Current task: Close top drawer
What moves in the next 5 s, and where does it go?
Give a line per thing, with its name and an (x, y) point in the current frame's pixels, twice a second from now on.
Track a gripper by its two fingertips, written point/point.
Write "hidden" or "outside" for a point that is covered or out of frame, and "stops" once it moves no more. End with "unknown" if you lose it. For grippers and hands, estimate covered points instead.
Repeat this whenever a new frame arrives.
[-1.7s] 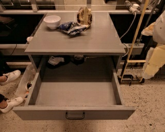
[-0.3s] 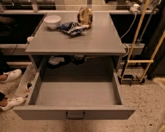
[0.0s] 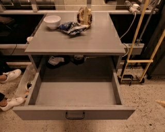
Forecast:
grey top drawer: (76, 89) (76, 89) (76, 89) (76, 89) (76, 89) (76, 87) (76, 83) (76, 81) (76, 81) (76, 80) (76, 79)
robot gripper with yellow fingers: (155, 101)/(161, 131) (154, 101)/(160, 131) (147, 103)/(154, 131) (135, 107)/(143, 131) (122, 112)/(132, 131) (115, 109)/(124, 131) (119, 101)/(128, 131) (118, 98)/(125, 127) (114, 99)/(122, 131) (108, 98)/(115, 131) (104, 95)/(112, 127)

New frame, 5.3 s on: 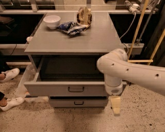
grey top drawer: (76, 76) (76, 72) (76, 70) (76, 70) (77, 69) (77, 69) (77, 69) (77, 69) (77, 68) (77, 67) (77, 67)
robot gripper with yellow fingers: (110, 87)/(117, 115) (115, 78)/(121, 103) (115, 75)/(122, 99) (112, 74)/(119, 99) (109, 73)/(117, 99) (108, 72)/(119, 100) (113, 70)/(123, 100) (111, 70)/(122, 99) (109, 70)/(121, 95) (112, 69)/(122, 92) (112, 69)/(122, 94)

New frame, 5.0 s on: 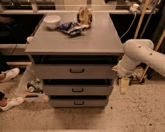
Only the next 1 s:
robot gripper with yellow fingers: (112, 69)/(122, 94) (116, 71)/(122, 104) (120, 76)/(115, 117)

